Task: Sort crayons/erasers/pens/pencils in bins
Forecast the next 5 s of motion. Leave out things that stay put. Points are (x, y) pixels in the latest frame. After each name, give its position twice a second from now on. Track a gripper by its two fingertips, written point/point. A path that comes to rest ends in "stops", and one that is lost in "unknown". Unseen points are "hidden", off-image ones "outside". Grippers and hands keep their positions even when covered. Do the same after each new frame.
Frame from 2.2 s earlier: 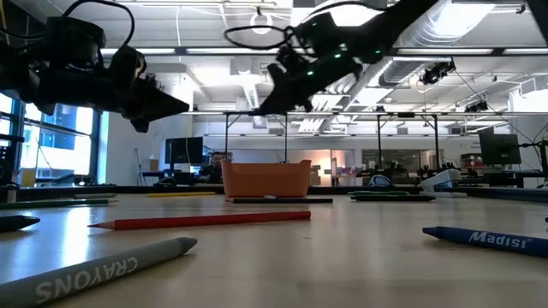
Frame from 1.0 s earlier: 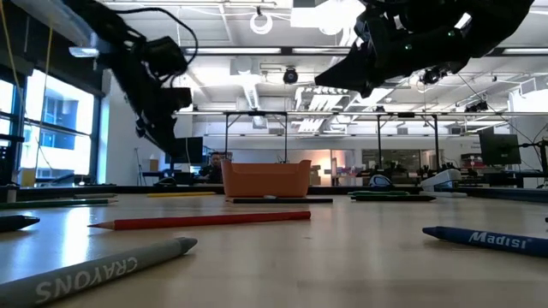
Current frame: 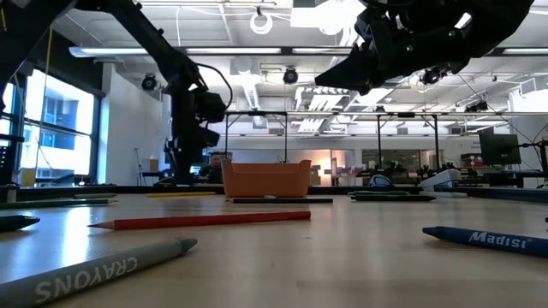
yellow pencil: (181, 194) (181, 194) (180, 188) (179, 182) (178, 175) (179, 180) (175, 185) (170, 194) stops
robot's left gripper: (182, 182)/(184, 182) (178, 195)/(182, 195) (180, 195)/(181, 195) (179, 191)/(179, 191) (177, 173)/(177, 173) (177, 176)/(177, 176) (176, 167)/(176, 167) (185, 155)/(185, 155) (203, 176)/(204, 176) (200, 188)/(202, 188) (200, 182)/(201, 182)

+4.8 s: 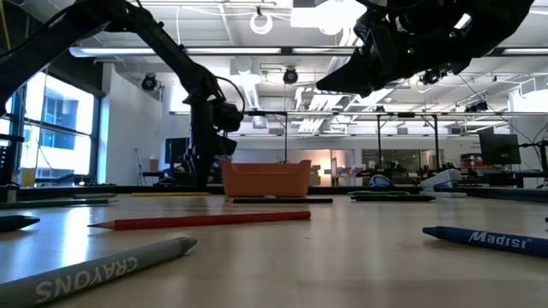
robot's left gripper: (200, 188)/(202, 188) (199, 162)/(201, 162) (146, 170)/(146, 170) (165, 163)/(165, 163) (199, 171)/(199, 171) (191, 174)/(192, 174) (195, 179)/(195, 179) (205, 179)/(205, 179) (186, 178)/(186, 178) (184, 186)/(185, 186) (191, 174)/(191, 174)
robot's right gripper: (316, 87)/(316, 87) (317, 89)/(317, 89) (319, 95)/(319, 95) (317, 90)/(317, 90) (317, 88)/(317, 88) (322, 95)/(322, 95) (329, 101)/(329, 101) (315, 42)/(315, 42) (324, 12)/(324, 12) stops

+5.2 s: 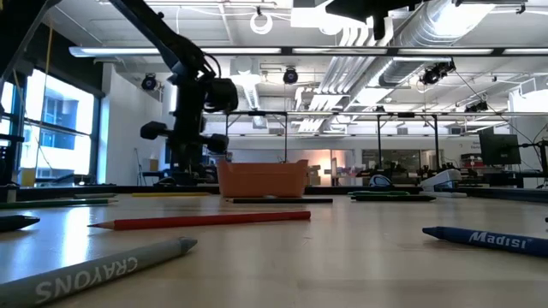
orange plastic bin: (263, 179) (264, 179) (267, 179) (269, 179) (269, 179) (273, 179) (281, 179) (287, 179) stops
robot's left gripper: (182, 170)/(182, 170) (169, 183)/(169, 183) (169, 193)/(169, 193) (193, 157)/(193, 157) (199, 177)/(201, 177) (220, 170)/(222, 171) (211, 174)/(211, 174) (199, 189)/(201, 190) (197, 180)/(200, 181) (201, 188)/(205, 190) (204, 189)/(207, 190)

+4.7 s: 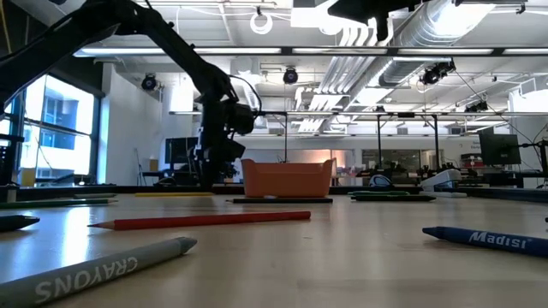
robot's left gripper: (203, 188)/(206, 190) (204, 189)/(207, 190) (201, 190)/(206, 192) (208, 187)/(217, 189) (205, 186)/(215, 188) (201, 193)/(211, 195) (203, 194)/(212, 195) (206, 196)/(208, 196) (205, 191)/(205, 191) (209, 179)/(209, 179) (211, 174)/(211, 174)

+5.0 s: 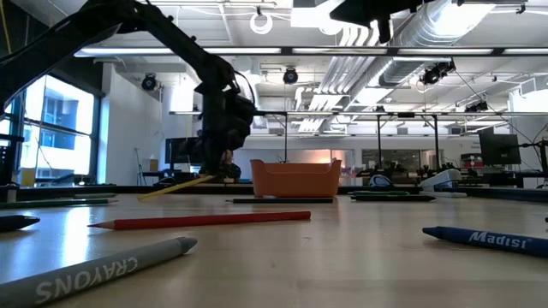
yellow pencil: (178, 187) (190, 187) (196, 187) (221, 184) (246, 181) (315, 198) (367, 210) (372, 210) (372, 210) (395, 210) hidden
robot's left gripper: (211, 174)/(211, 174) (228, 169)/(228, 169) (240, 169)/(240, 169) (250, 166)/(250, 166) (278, 153)/(278, 153) (313, 132)/(313, 132) (306, 120)/(306, 120) (294, 94)/(294, 94) (232, 77)/(232, 77) (209, 86)/(209, 86) (204, 93)/(204, 93)
robot's right gripper: (329, 17)/(329, 17) (345, 18)/(345, 18) (358, 12)/(358, 12) (372, 79)/(372, 79) (382, 100)/(382, 100) (374, 103)/(375, 105) (375, 135)/(384, 147) (368, 165)/(383, 170) (362, 200)/(379, 201) (373, 212)/(375, 212) (360, 180)/(361, 181)

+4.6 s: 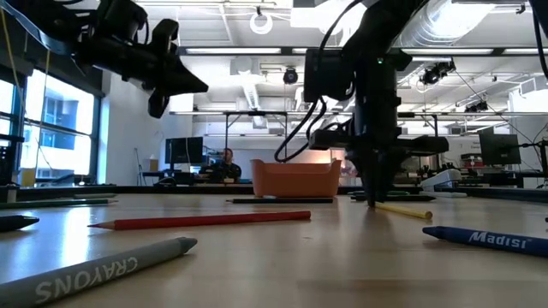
robot's left gripper: (208, 88)/(208, 88) (204, 93)/(204, 93) (204, 94)/(204, 94) (204, 94)/(204, 94) (204, 94)/(204, 94) (199, 106)/(199, 106) (202, 100)/(202, 100) (214, 80)/(214, 80) (216, 94)/(216, 94) stops
robot's right gripper: (372, 210)/(373, 210) (360, 169)/(361, 169) (485, 85)/(487, 85) outside outside outside (429, 40)/(429, 41) (397, 145)/(397, 145) (421, 197)/(420, 197) (396, 178)/(395, 177) (398, 195)/(388, 193)

